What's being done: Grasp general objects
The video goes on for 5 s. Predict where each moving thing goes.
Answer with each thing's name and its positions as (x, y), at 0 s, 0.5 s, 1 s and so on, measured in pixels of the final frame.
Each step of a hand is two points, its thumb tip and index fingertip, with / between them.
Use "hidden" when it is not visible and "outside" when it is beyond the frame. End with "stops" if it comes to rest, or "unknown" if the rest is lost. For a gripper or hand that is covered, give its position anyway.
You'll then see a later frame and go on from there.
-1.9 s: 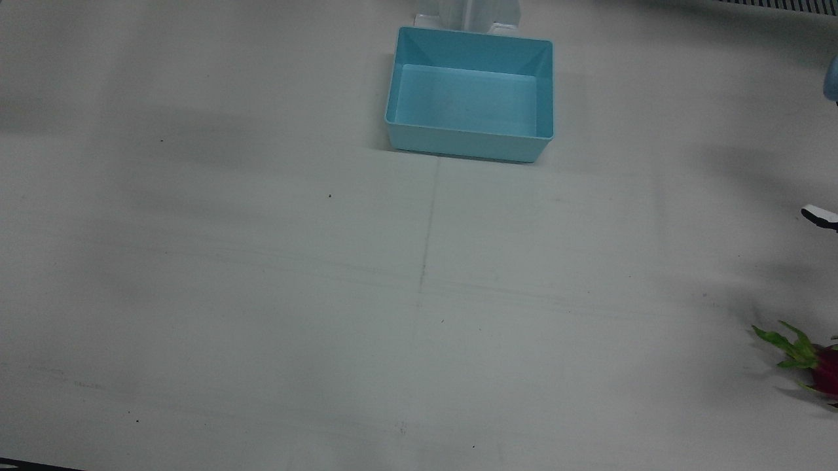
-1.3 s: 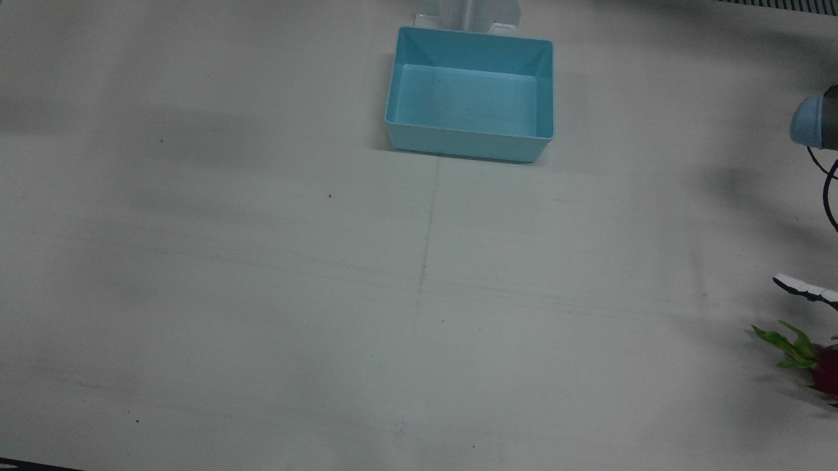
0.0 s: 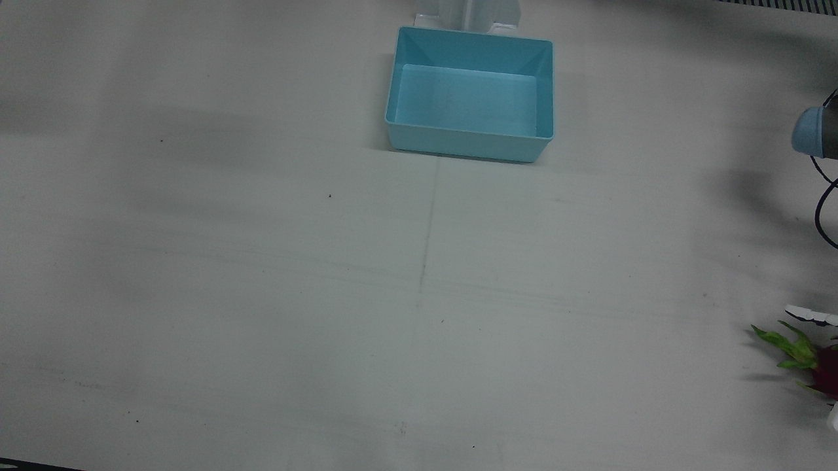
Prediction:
five-fingered robot hand: (788, 310)/(834, 425) (781, 321)/(830, 436) (787, 314)/(832, 426) (797, 301)/(836, 410) (787, 308)/(824, 413) (776, 315)/(810, 417) (773, 318)/(807, 420) (776, 319)/(812, 421) (779, 320)/(817, 423) (785, 326)/(819, 417) (792, 333)/(820, 407)

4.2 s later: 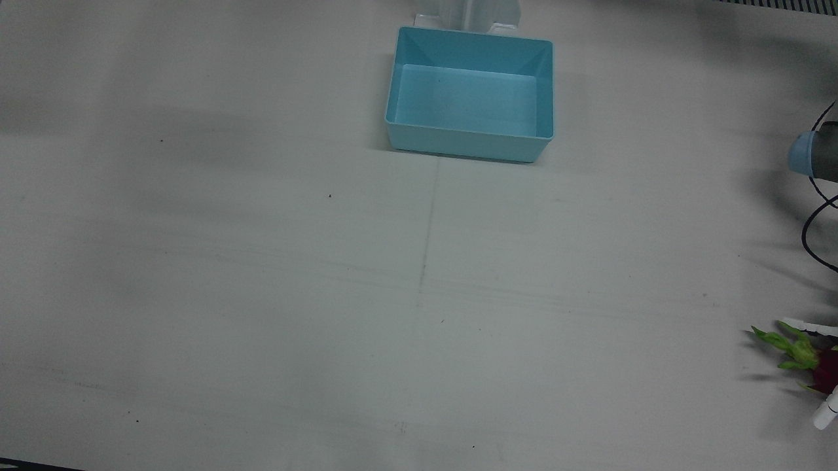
red dragon fruit with green leaves: (818, 366) (820, 366) (822, 366) (824, 366) (825, 362) (832, 348) hidden hidden (837, 220) (797, 175) (739, 111)
five-fingered robot hand: (780, 321)/(818, 424) (787, 328)/(819, 414) (794, 335)/(820, 404) (798, 346)/(821, 395) (800, 360)/(823, 387) (817, 353)/(835, 373) outside outside outside outside outside

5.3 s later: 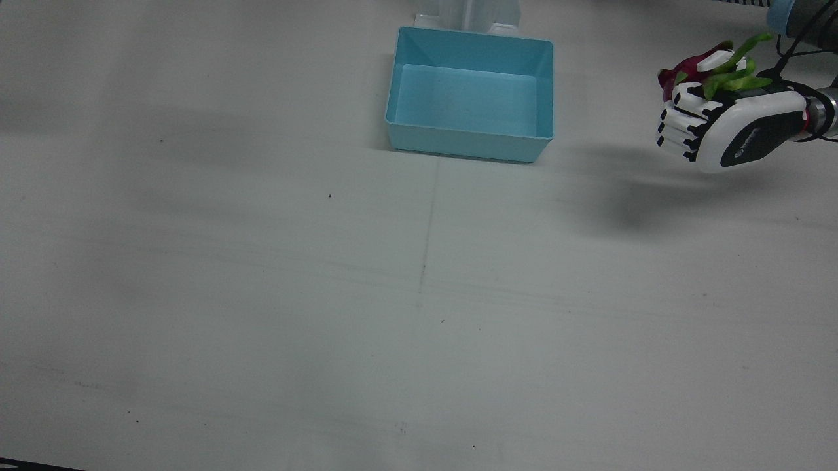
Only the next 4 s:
red dragon fruit with green leaves: (707, 76) hidden hidden hidden hidden hidden (406, 20) (417, 35) (431, 55)
five-fingered robot hand: (700, 65)/(676, 92) (590, 25)/(564, 35) (507, 0)/(481, 0) (469, 0)/(445, 0) (431, 0)/(409, 0) (407, 1)/(384, 6) (388, 3)/(364, 13) (390, 2)/(351, 12) (399, 0)/(340, 7)

